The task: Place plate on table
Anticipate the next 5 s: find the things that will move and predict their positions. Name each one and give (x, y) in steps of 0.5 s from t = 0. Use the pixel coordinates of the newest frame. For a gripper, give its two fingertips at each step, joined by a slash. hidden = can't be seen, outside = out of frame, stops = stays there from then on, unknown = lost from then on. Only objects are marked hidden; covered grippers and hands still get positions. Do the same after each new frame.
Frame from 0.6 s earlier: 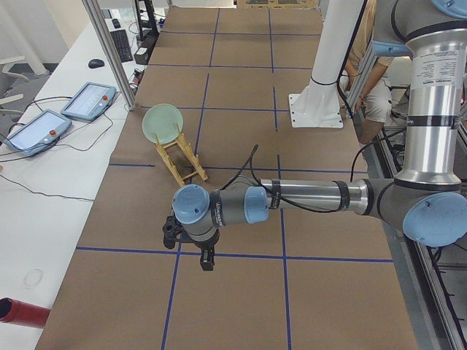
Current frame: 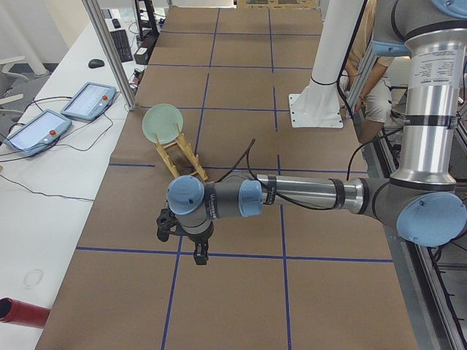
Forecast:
pale green plate: (163, 123) (163, 123) (163, 123) (163, 123) (163, 123) (163, 123) (163, 123) (162, 122) (159, 117) (157, 113) (169, 99)
black robot gripper: (201, 265)/(201, 260) (192, 242)/(192, 238) (182, 220)/(183, 216) (171, 193)/(173, 189) (157, 148)/(159, 145) (158, 130)/(160, 127) (160, 122)/(162, 120) (160, 118)/(162, 116) (159, 111)/(161, 109) (159, 104)/(161, 101) (170, 86)/(171, 84)

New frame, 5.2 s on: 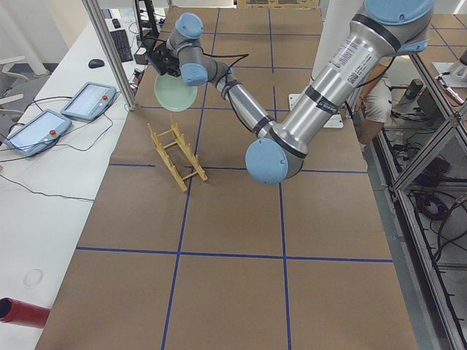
pale green plate: (176, 91) (210, 106) (234, 119) (237, 128) (239, 133) stops
black robot gripper: (176, 77)/(177, 74) (202, 95)/(203, 92) (221, 109)/(222, 107) (226, 118)/(226, 115) (218, 119)/(219, 116) (194, 110)/(195, 107) (162, 134)/(162, 131) (169, 203)/(170, 198) (191, 250)/(192, 245) (205, 263)/(206, 258) (202, 265)/(203, 260)

